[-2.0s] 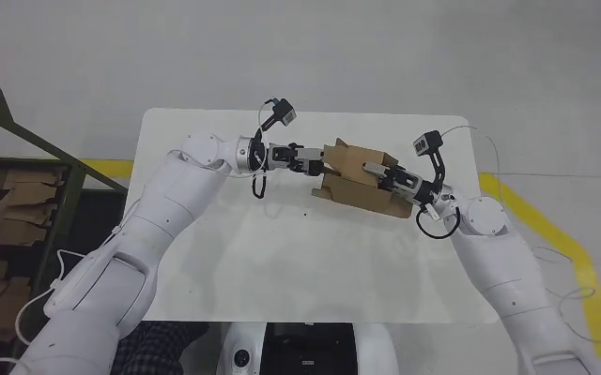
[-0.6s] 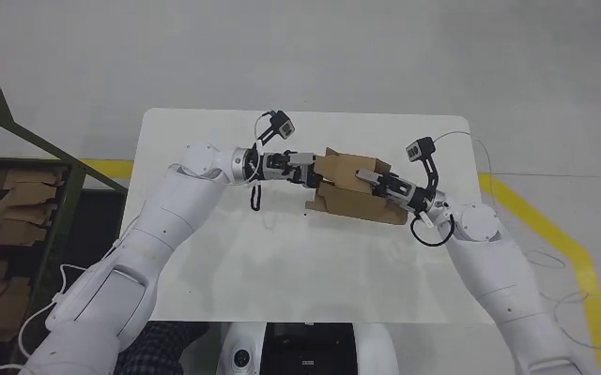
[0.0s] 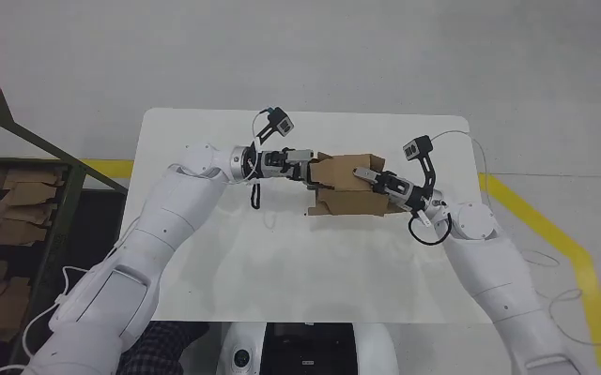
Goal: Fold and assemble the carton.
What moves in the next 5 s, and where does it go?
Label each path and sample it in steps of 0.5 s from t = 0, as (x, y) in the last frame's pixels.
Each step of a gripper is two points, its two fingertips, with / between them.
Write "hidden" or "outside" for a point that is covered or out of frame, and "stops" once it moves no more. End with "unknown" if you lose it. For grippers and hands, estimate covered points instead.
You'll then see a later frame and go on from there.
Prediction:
brown cardboard carton: (349, 185) (352, 177) (354, 170) (355, 162) (355, 162) (357, 163) (360, 165) (364, 167) (369, 165) stops
robot's left gripper: (323, 173)/(311, 154) (327, 177)/(317, 159) (331, 186)/(321, 167) (336, 189)/(328, 168) (337, 186)/(330, 164) (335, 184)/(326, 162) (331, 181)/(320, 159) (323, 173)/(307, 148) (314, 162)/(292, 140) (326, 181)/(309, 155) (332, 182)/(316, 155)
robot's right gripper: (353, 170)/(353, 170) (352, 165)/(352, 165) (358, 152)/(357, 152) (358, 147)/(358, 147) (356, 152)/(356, 153) (358, 159)/(357, 159) (365, 154)/(365, 154) (366, 157)/(366, 157) (376, 153)/(376, 153) stops

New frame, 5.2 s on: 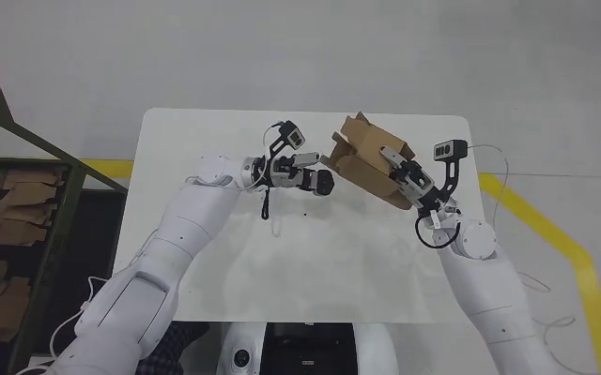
brown cardboard carton: (373, 161) (365, 162) (368, 166) (369, 170) (365, 177) (362, 182) (362, 181) (362, 180) (362, 181) (361, 183) (377, 172)
robot's left gripper: (333, 184)/(317, 156) (336, 181)/(318, 152) (335, 180)/(316, 151) (324, 174)/(301, 146) (332, 180)/(312, 150) (334, 178)/(314, 148) (338, 181)/(318, 152) (341, 186)/(323, 156) (338, 182)/(320, 152) (341, 184)/(323, 154) (338, 179)/(316, 150)
robot's right gripper: (381, 148)/(381, 148) (369, 158)/(369, 158) (367, 164)/(366, 165) (381, 158)/(380, 159) (369, 169)/(369, 169) (364, 179)/(364, 180) (367, 176)/(366, 176) (366, 175)/(366, 175) (367, 176)/(367, 176) (365, 179)/(365, 179) (381, 167)/(381, 167)

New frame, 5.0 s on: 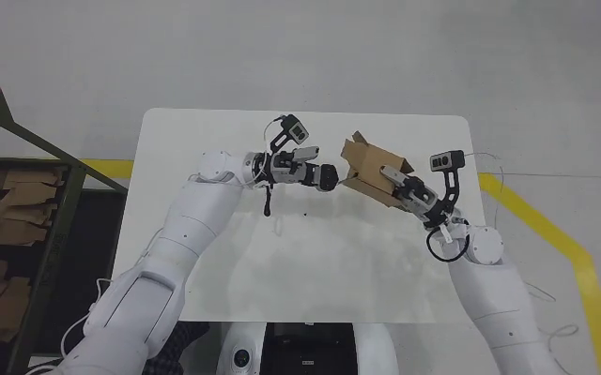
brown cardboard carton: (377, 172) (381, 159) (362, 171) (355, 179) (355, 184) (348, 196) (347, 199) (356, 185) (359, 184) (367, 182) (368, 181)
robot's left gripper: (338, 179)/(316, 150) (342, 187)/(322, 159) (334, 177)/(311, 149) (336, 178)/(315, 151) (329, 168)/(304, 140) (315, 150)/(285, 123) (329, 163)/(305, 136) (335, 170)/(313, 142) (337, 168)/(315, 140) (324, 161)/(301, 135) (330, 171)/(326, 154)
robot's right gripper: (381, 167)/(381, 167) (386, 154)/(385, 154) (365, 166)/(365, 167) (358, 175)/(358, 175) (362, 175)/(361, 176) (352, 191)/(351, 191) (351, 193)/(351, 193) (358, 179)/(358, 179) (361, 177)/(361, 178) (369, 174)/(368, 175) (369, 174)/(369, 175)

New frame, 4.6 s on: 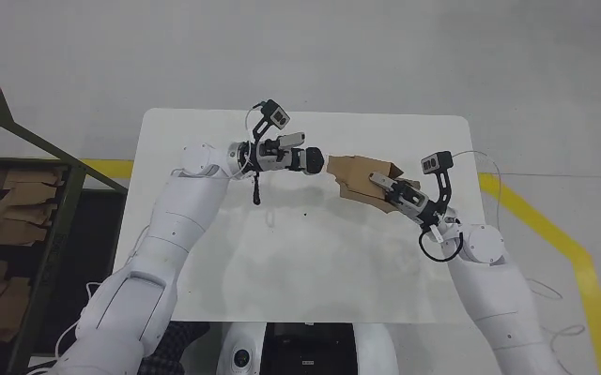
robot's left gripper: (323, 161)/(302, 136) (331, 172)/(329, 156) (333, 171)/(337, 155) (334, 175)/(338, 159) (337, 180)/(343, 165) (340, 188)/(347, 173) (345, 191)/(352, 178) (346, 190)/(354, 177) (345, 185)/(350, 172) (341, 163)/(341, 170) (331, 157)/(333, 200)

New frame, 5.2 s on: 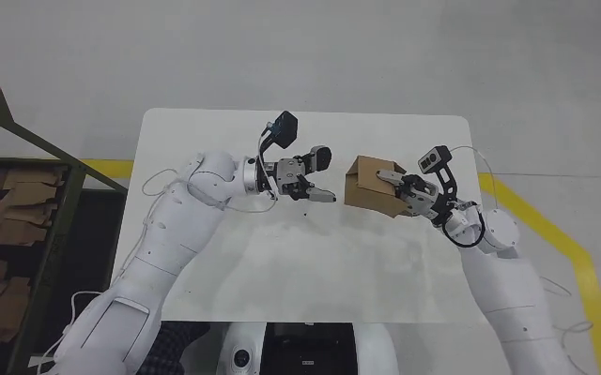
brown cardboard carton: (375, 186) (373, 187) (371, 188) (366, 190) (359, 191) (357, 192) (358, 193) (360, 193) (359, 195) (347, 201) (296, 225)
robot's left gripper: (331, 155)/(334, 201) (329, 149)/(334, 199) (330, 154)/(336, 215) (333, 157)/(332, 217) (340, 162)/(337, 220) (342, 162)/(340, 217) (347, 169)/(347, 213) (348, 171)/(347, 209) (348, 173)/(347, 209) (345, 170)/(343, 211) (338, 166)/(338, 209)
robot's right gripper: (376, 172)/(376, 172) (375, 171)/(375, 171) (378, 172)/(378, 172) (361, 179)/(361, 180) (354, 182)/(353, 183) (352, 182)/(351, 183) (352, 181)/(352, 181) (355, 177)/(351, 183) (363, 176)/(358, 182) (388, 172)/(383, 178) (375, 189)/(373, 192)

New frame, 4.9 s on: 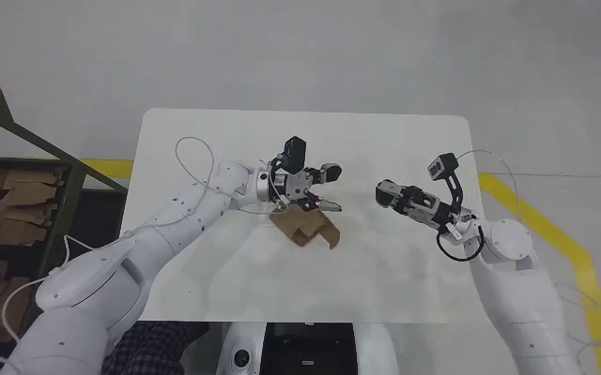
brown cardboard carton: (302, 222) (289, 228) (289, 228) (288, 228) (288, 229) (297, 223) (319, 216) (331, 205) (341, 193) stops
robot's left gripper: (341, 169)/(340, 212) (315, 140)/(319, 192) (289, 139)/(295, 195) (282, 149)/(288, 208) (277, 154)/(284, 216) (278, 155)/(285, 217) (279, 156)/(285, 219) (282, 152)/(288, 214) (285, 152)/(291, 213) (290, 153)/(296, 214) (295, 153)/(302, 214)
robot's right gripper: (378, 184)/(376, 187) (345, 216)/(344, 219) (302, 236)/(304, 238) (286, 253)/(290, 256) (292, 233)/(297, 240) (307, 228)/(307, 228) (333, 225)/(332, 225) (354, 188)/(350, 201) (361, 184)/(358, 195) (380, 184)/(379, 190) (365, 186)/(369, 187)

